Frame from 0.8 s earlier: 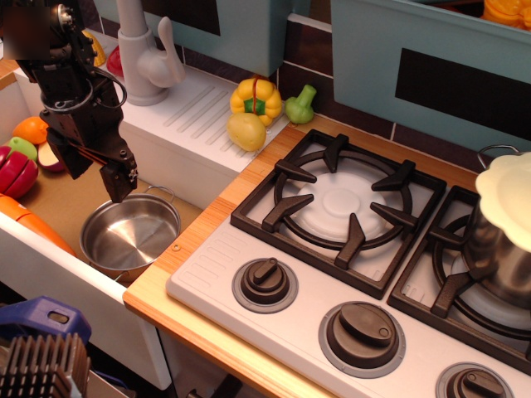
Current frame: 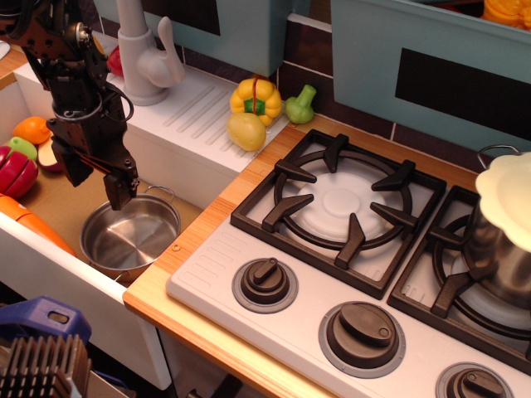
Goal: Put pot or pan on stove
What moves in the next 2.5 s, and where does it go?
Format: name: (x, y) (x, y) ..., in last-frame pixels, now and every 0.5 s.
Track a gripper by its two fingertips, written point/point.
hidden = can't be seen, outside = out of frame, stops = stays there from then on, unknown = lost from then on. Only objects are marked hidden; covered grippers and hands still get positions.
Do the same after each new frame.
small steel pot: (131, 236) (131, 236) (131, 236) (128, 234) (123, 211) (117, 182)
black robot gripper: (76, 186)/(116, 210) (68, 198)/(108, 219) (70, 215)/(108, 232) (81, 225)/(98, 235) (81, 204)/(90, 212) (76, 177)/(85, 184)

